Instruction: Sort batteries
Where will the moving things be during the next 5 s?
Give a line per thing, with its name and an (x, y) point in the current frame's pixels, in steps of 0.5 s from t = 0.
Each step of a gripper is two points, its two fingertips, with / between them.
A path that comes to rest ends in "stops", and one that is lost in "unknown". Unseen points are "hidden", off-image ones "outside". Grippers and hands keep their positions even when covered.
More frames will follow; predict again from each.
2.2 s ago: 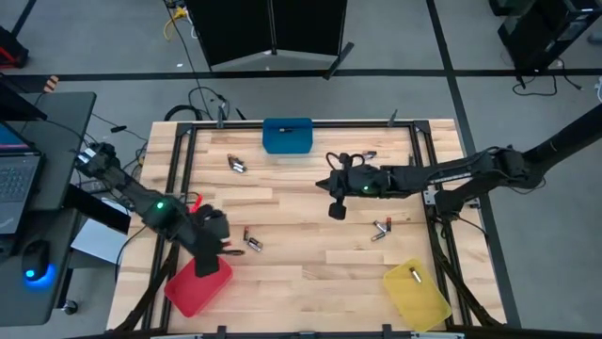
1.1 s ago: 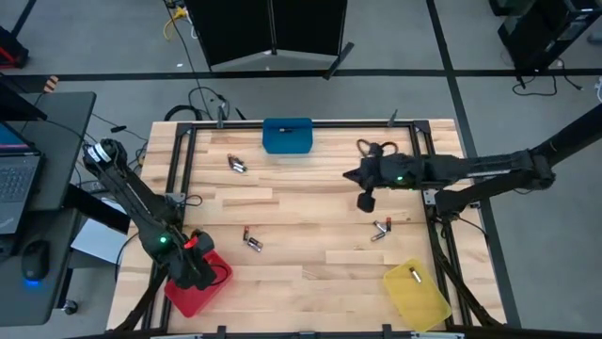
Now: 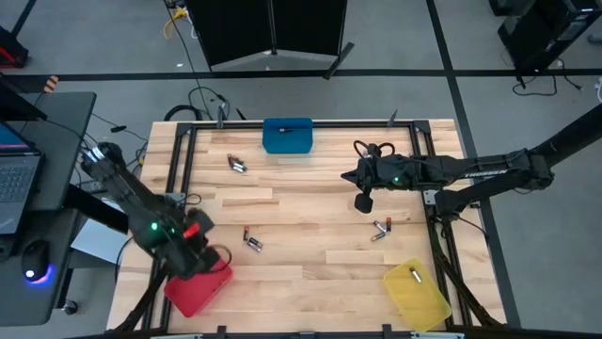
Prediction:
silver battery: (238, 169) (238, 169) hidden hidden hidden hidden hidden hidden hidden (297, 193) (304, 199)
robot's left gripper: (207, 237)/(208, 238) (228, 194)/(228, 194) (234, 179)/(234, 179) (240, 173)/(239, 175) (236, 167)/(233, 173) (234, 168)/(232, 175) (233, 175)/(233, 179) (251, 182)/(252, 184) (286, 181)/(286, 183) (299, 196)/(299, 198) (308, 203)/(307, 205)
robot's right gripper: (342, 177)/(342, 176) (338, 178)/(338, 177) (336, 180)/(336, 180) (336, 181)/(336, 180) (336, 181)/(336, 180) (336, 181)/(336, 180) (336, 180)/(336, 180) (337, 183)/(337, 182) (323, 189)/(323, 187) (307, 191)/(308, 183) (306, 200)/(306, 191)

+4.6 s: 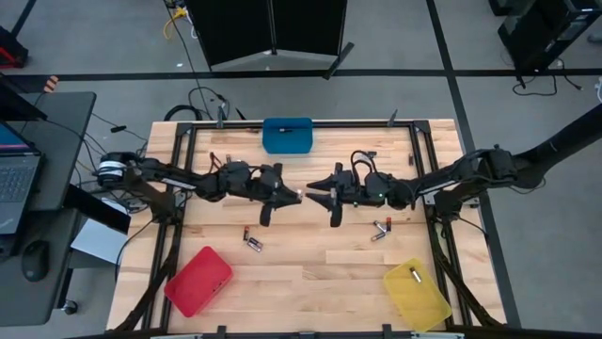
silver battery: (299, 196) (305, 200) (307, 199) (307, 199) (309, 198) (316, 195) hidden hidden hidden hidden hidden
robot's left gripper: (302, 199)/(301, 201) (308, 203)/(307, 205) (309, 203)/(308, 205) (310, 201)/(309, 204) (310, 201)/(309, 204) (311, 197)/(309, 206) (310, 192)/(309, 202) (309, 183)/(307, 192) stops
robot's right gripper: (306, 194)/(307, 185) (306, 201)/(306, 192) (306, 200)/(306, 195) (306, 200)/(306, 196) (306, 200)/(306, 196) (315, 194)/(315, 191) (344, 215)/(346, 212) (382, 269)/(385, 267) (400, 279)/(403, 277) (407, 277)/(410, 276) (408, 273)/(411, 271)

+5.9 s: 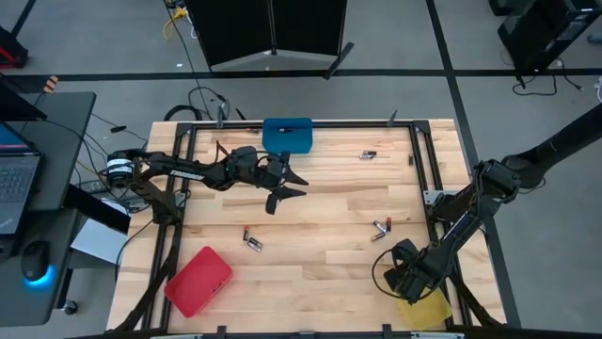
robot's left gripper: (308, 184)/(306, 193) (308, 184)/(306, 193) (308, 184)/(306, 193) (307, 195)/(306, 197) (295, 205)/(295, 206) (269, 220)/(269, 220) (257, 233)/(257, 233) (252, 244)/(251, 245) (257, 238)/(255, 243) stops
robot's right gripper: (406, 274)/(413, 270) (411, 275)/(419, 270) (409, 271)/(410, 270) (363, 244)/(363, 244) (328, 220)/(328, 219) (318, 208)/(318, 207) (315, 201)/(315, 201) stops

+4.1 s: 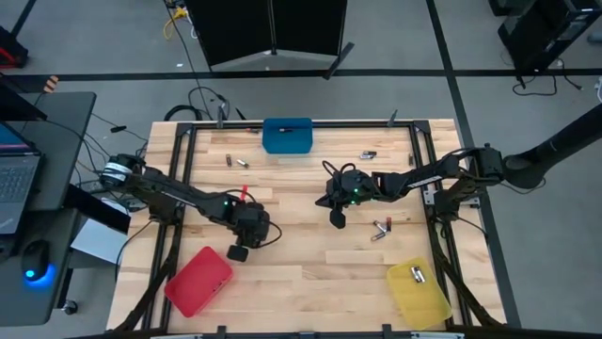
robot's left gripper: (257, 238)/(255, 243) (254, 237)/(252, 242) (258, 237)/(257, 240) (267, 221)/(267, 224) (276, 162)/(276, 165) (281, 128)/(281, 131) (281, 128)/(282, 130) (285, 136)/(286, 138) (285, 138)/(286, 141) (286, 135)/(287, 139) (290, 124)/(291, 129)

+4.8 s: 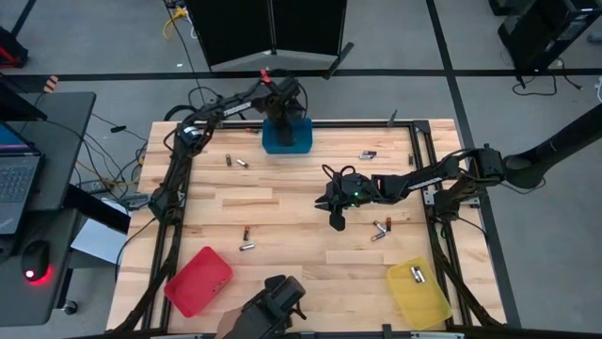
silver battery: (415, 275) (415, 275) (415, 275) (415, 275) (415, 275) (415, 275) (415, 275) (412, 273) (403, 274) stops
robot's left gripper: (287, 130)/(288, 134) (294, 123)/(295, 124) (296, 125)/(296, 125) (283, 152)/(284, 152) (282, 157)/(282, 157) (282, 157)/(282, 157) (281, 161)/(281, 161) stops
robot's right gripper: (315, 207)/(315, 202) (315, 208)/(316, 201) (321, 207)/(322, 202) (365, 181)/(365, 180) (388, 159)/(393, 157) (394, 154)/(396, 149) (409, 171)/(411, 156) (412, 169)/(413, 152) (414, 168)/(414, 151) (393, 174)/(400, 163) (413, 167)/(413, 166)

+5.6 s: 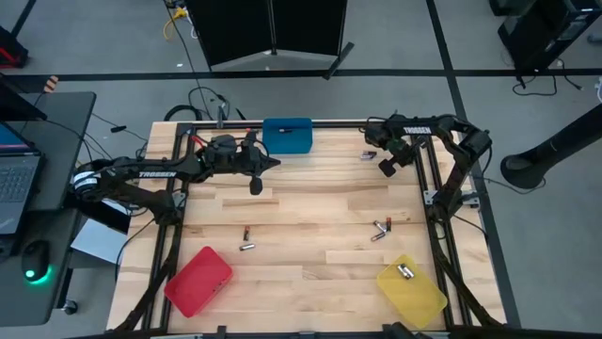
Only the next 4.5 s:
robot's right gripper: (410, 164)/(411, 163) (413, 161)/(413, 161) (407, 160)/(407, 160) (397, 158)/(401, 156) (394, 158)/(402, 157) (402, 157)/(403, 157) (419, 162)/(419, 161) (413, 164)/(413, 163) stops

